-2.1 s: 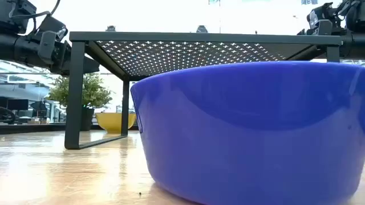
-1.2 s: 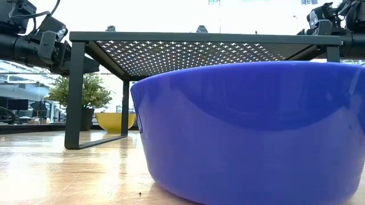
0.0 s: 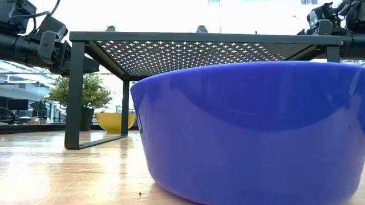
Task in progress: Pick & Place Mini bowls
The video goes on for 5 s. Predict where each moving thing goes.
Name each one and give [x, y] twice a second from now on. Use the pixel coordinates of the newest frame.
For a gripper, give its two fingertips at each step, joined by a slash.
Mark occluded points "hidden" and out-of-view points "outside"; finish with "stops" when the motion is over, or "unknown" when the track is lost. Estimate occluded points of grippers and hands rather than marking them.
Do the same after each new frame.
robot's right gripper: [273, 61]/[273, 61] [273, 61]/[273, 61] [273, 61]/[273, 61] [273, 61]/[273, 61] [273, 61]/[273, 61] [273, 61]/[273, 61] [272, 62]/[272, 62] [275, 31]/[275, 31] outside outside outside

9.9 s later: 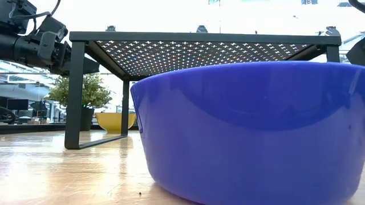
purple bowl: hidden hidden hidden [341, 0] hidden hidden [238, 5] [251, 17] [255, 27] [256, 36] [254, 38]
robot's right gripper: outside outside outside outside outside outside [232, 25]/[232, 25] [245, 41]/[245, 41] [256, 55]/[256, 55] [254, 58]/[254, 59] [253, 58]/[253, 59]

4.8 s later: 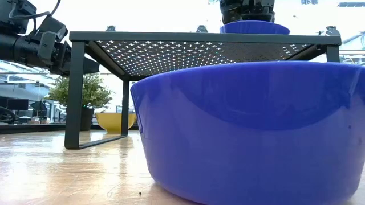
robot's right gripper: [253, 58]/[253, 59] [253, 57]/[253, 60] [254, 51]/[255, 57] [260, 35]/[261, 43] [271, 20]/[271, 29] [283, 12]/[282, 23] outside outside outside outside outside

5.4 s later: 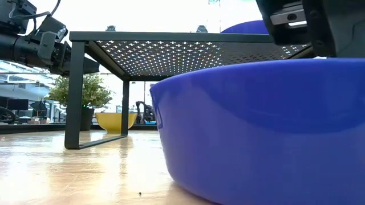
purple bowl: [276, 133] [276, 133] [276, 133] [277, 134] [278, 134] [279, 134] [280, 134] [280, 134] [278, 119] [275, 83] [271, 46]

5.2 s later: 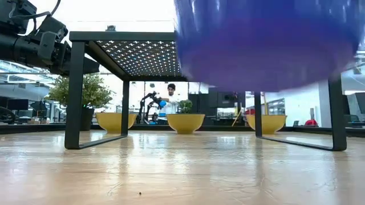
purple bowl: [269, 32] [248, 0] hidden hidden [242, 0] [243, 3] [246, 8] [250, 13] [254, 18] [255, 22] [256, 25]
robot's right gripper: outside outside outside outside outside outside outside outside [266, 5]/[266, 5] [273, 23]/[273, 24] [269, 19]/[267, 20]

